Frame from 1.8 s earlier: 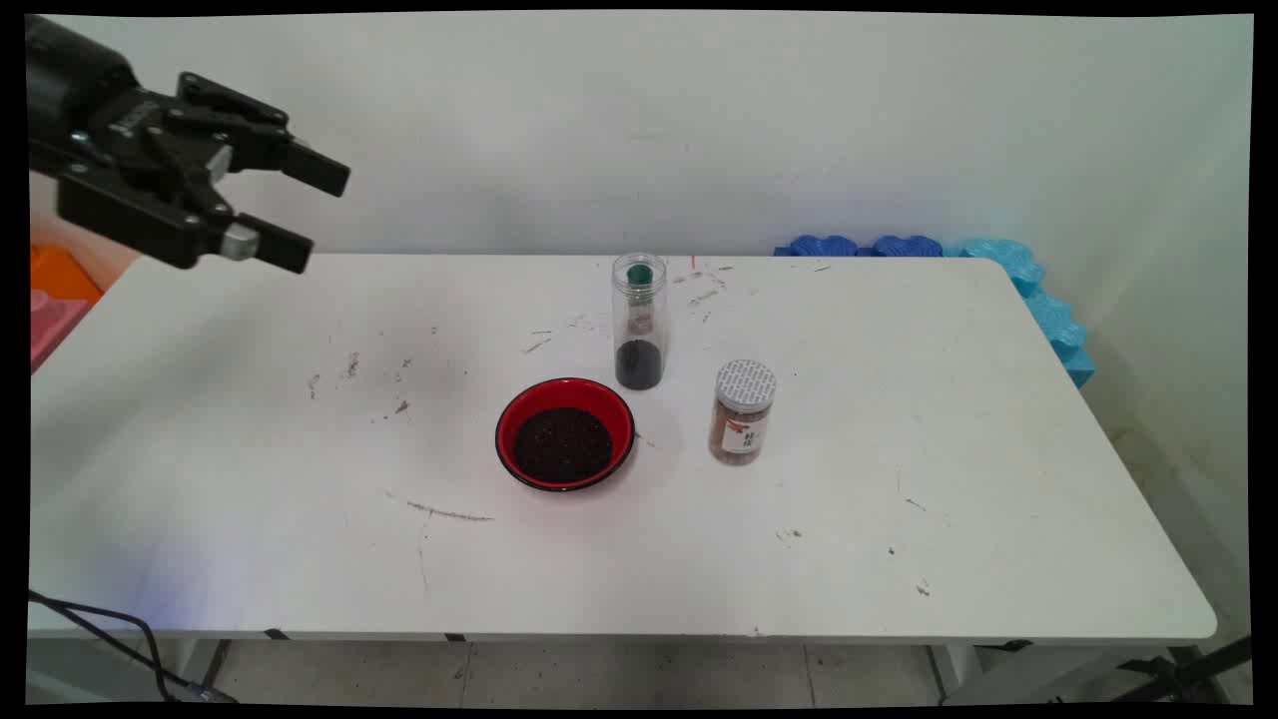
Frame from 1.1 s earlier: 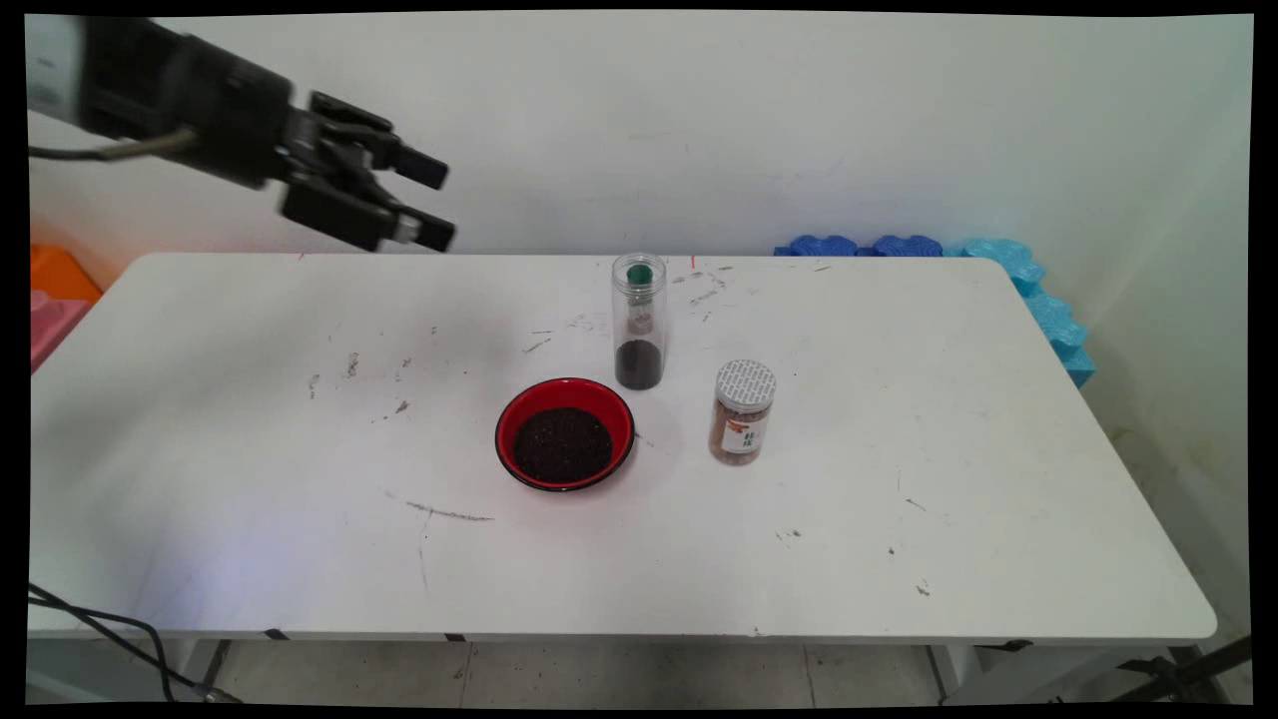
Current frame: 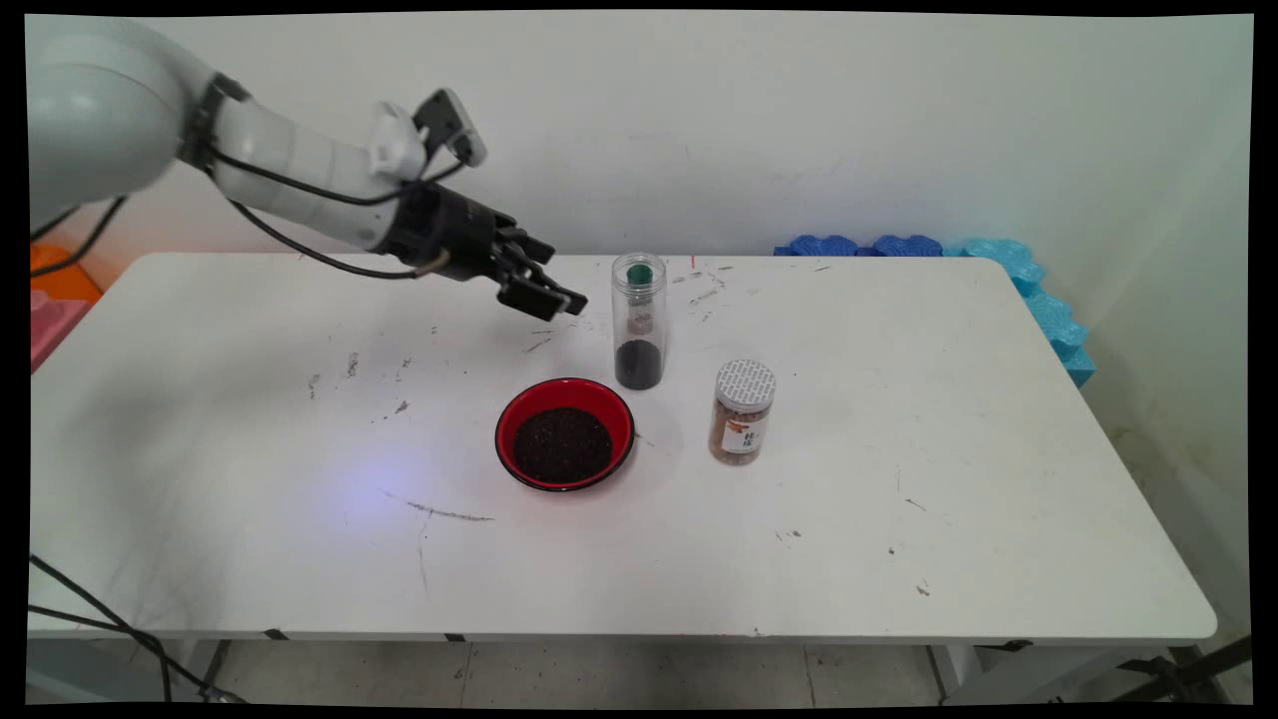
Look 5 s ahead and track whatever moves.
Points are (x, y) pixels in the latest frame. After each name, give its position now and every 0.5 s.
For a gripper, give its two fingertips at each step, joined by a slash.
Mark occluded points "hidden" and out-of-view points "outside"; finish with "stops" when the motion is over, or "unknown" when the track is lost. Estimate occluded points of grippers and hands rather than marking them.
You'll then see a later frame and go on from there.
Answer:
tall clear plastic jar: (639, 322) (639, 322) (639, 322) (640, 320) (641, 318) (636, 297) (630, 274) (619, 256) (589, 259) (572, 290) (559, 331)
black two-finger gripper: (583, 306)/(553, 256) (612, 314)/(579, 264) (635, 322)/(601, 272) (643, 322)/(613, 280) (650, 322)/(625, 288) (645, 301)/(621, 268) (638, 278)/(614, 243) (626, 260)/(603, 223) (591, 265)/(573, 220) (572, 295)/(557, 248) (559, 336)/(547, 287)

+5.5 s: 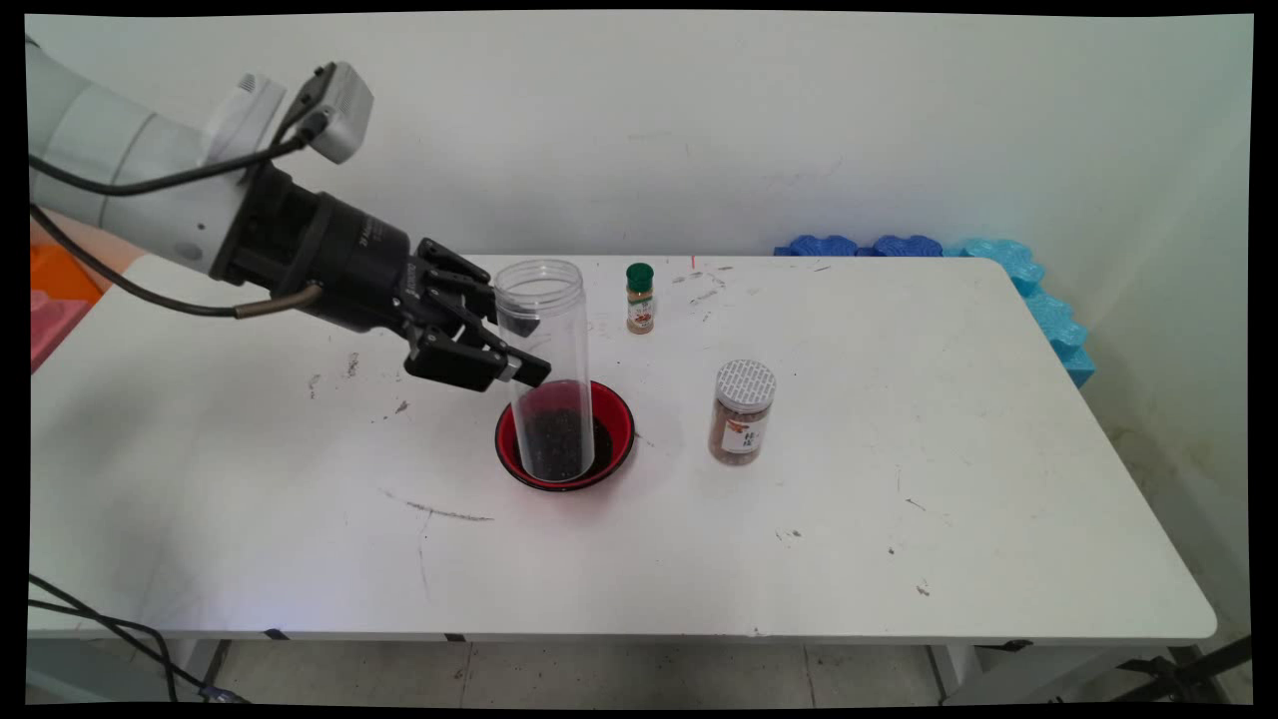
tall clear plastic jar: (547, 369) (564, 384) (581, 399) (590, 411) (593, 415) (595, 419) (601, 421) (607, 426) (612, 427) (616, 424) (619, 418)
black two-finger gripper: (547, 373)/(537, 324) (567, 381)/(555, 343) (586, 389)/(572, 362) (597, 390)/(582, 379) (597, 385)/(578, 389) (597, 380)/(574, 399) (601, 375)/(569, 410) (605, 378)/(566, 423) (607, 376)/(566, 431) stops

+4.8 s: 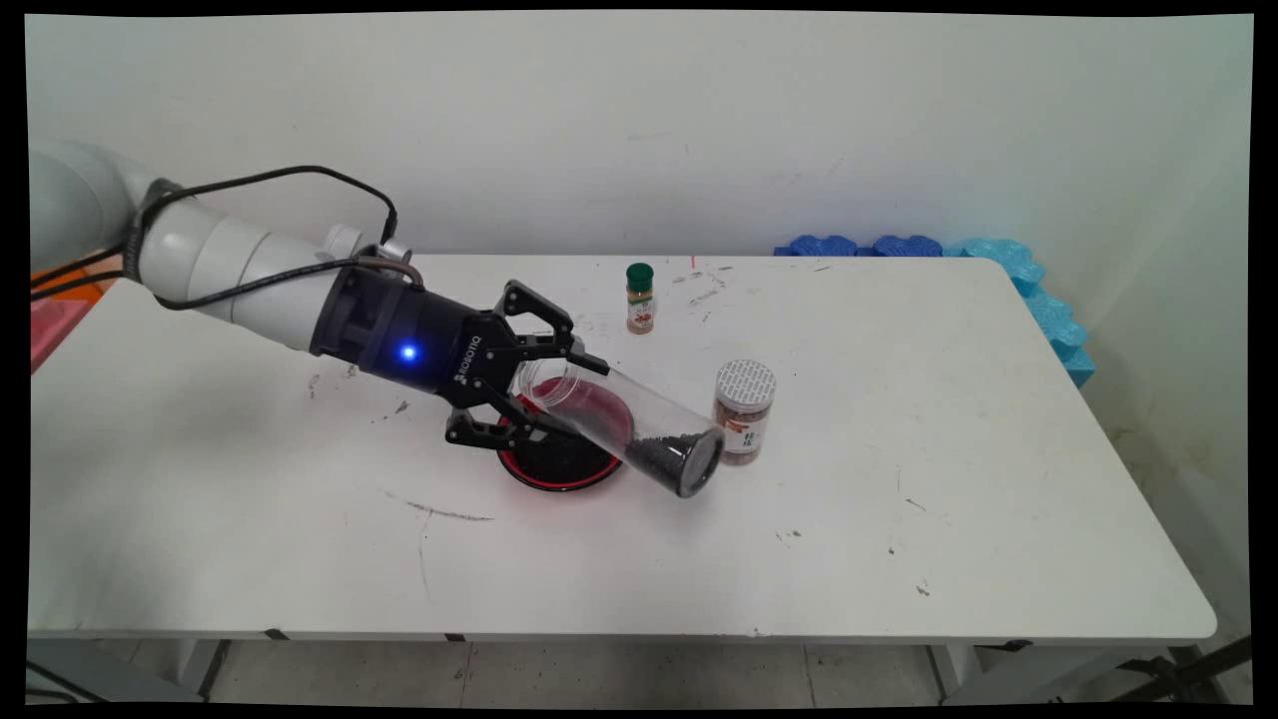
tall clear plastic jar: (617, 421) (621, 413) (625, 405) (628, 397) (631, 390) (637, 377) (643, 359) (647, 347) (650, 340) stops
black two-finger gripper: (607, 369)/(571, 433) (609, 365)/(576, 431) (609, 358)/(582, 428) (610, 355)/(587, 426) (611, 352)/(592, 424) (616, 342)/(600, 414) (618, 329)/(607, 399) (620, 319)/(611, 388) (622, 313)/(614, 380) stops

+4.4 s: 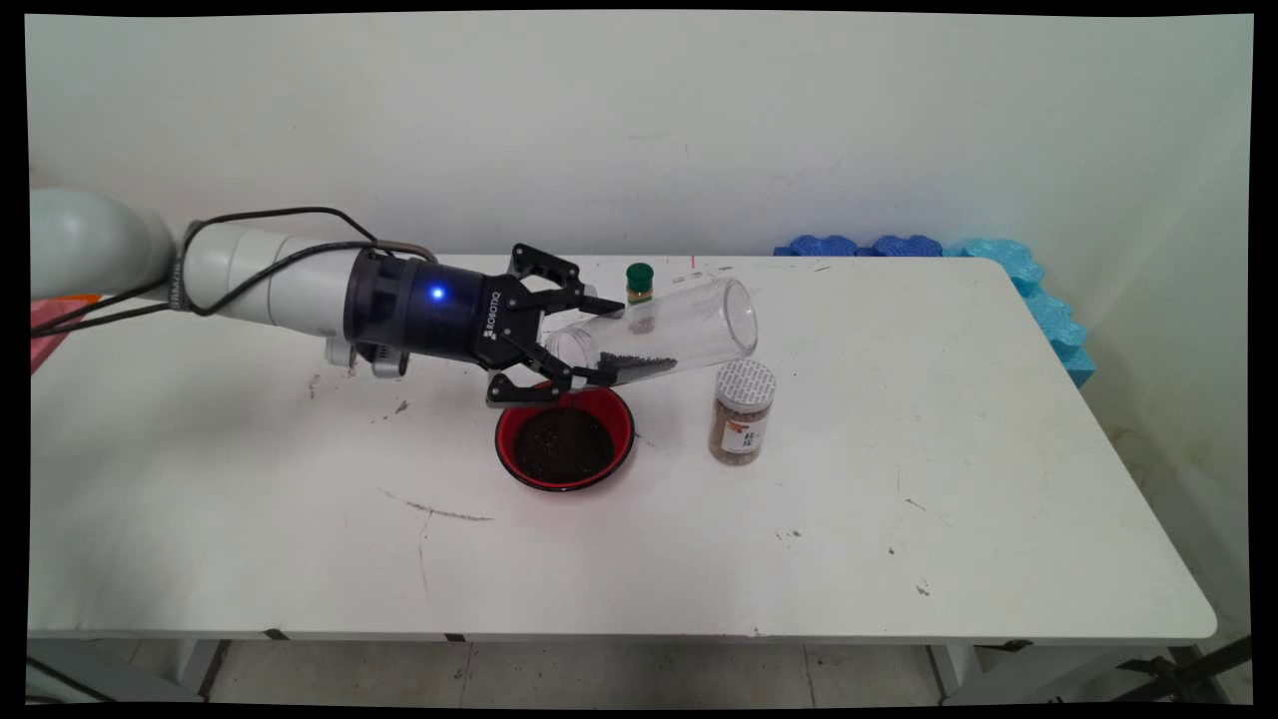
tall clear plastic jar: (653, 334) (647, 333) (641, 332) (636, 329) (636, 316) (637, 302) (637, 291) (634, 295) (629, 307) (623, 319) (618, 321)
black two-finger gripper: (625, 310)/(617, 377) (619, 309)/(611, 377) (613, 308)/(605, 377) (607, 306)/(601, 375) (606, 297)/(600, 365) (606, 285)/(602, 352) (605, 277)/(604, 341) (605, 275)/(601, 342) (604, 278)/(594, 349) (603, 281)/(588, 357) (602, 277)/(582, 343)

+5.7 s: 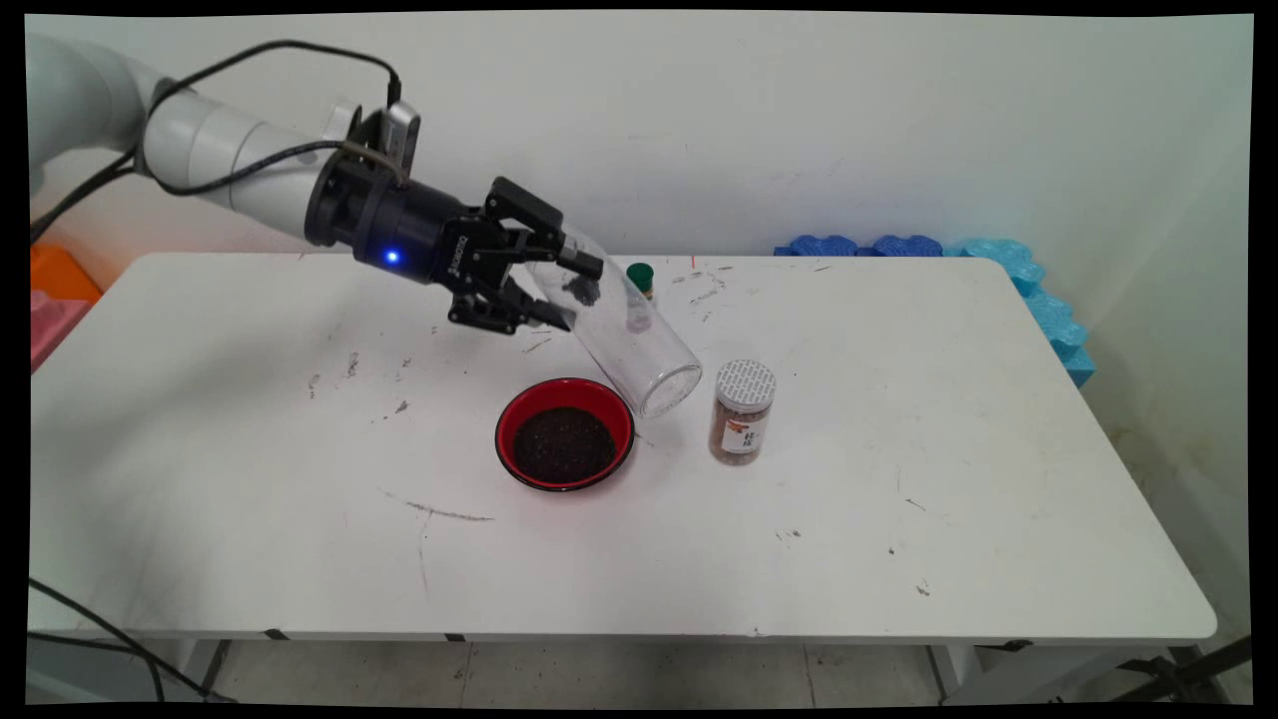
tall clear plastic jar: (609, 324) (605, 306) (601, 289) (600, 270) (603, 245) (609, 212) (614, 190) (615, 207) (623, 243) (634, 276) (637, 292)
black two-finger gripper: (601, 270)/(573, 322) (599, 264)/(578, 294) (598, 259)/(583, 266) (598, 250)/(586, 240) (602, 234)/(590, 211) (609, 209)/(597, 176) (616, 192)/(603, 154) (618, 209)/(603, 172) (627, 246)/(608, 210) (639, 281)/(619, 245) (644, 299)/(623, 262)

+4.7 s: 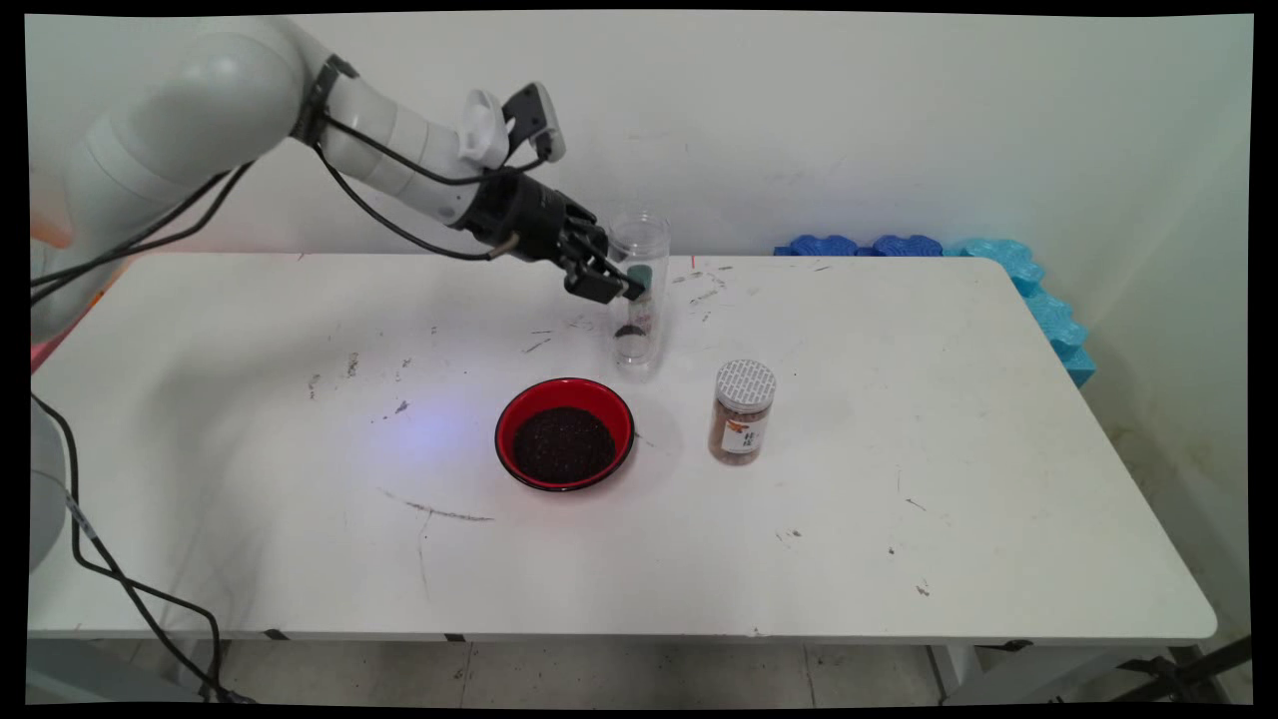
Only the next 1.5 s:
tall clear plastic jar: (637, 286) (638, 296) (638, 306) (639, 314)
black two-finger gripper: (643, 292)/(623, 256) (644, 302)/(623, 265) (646, 313)/(623, 274) (647, 322)/(623, 282)

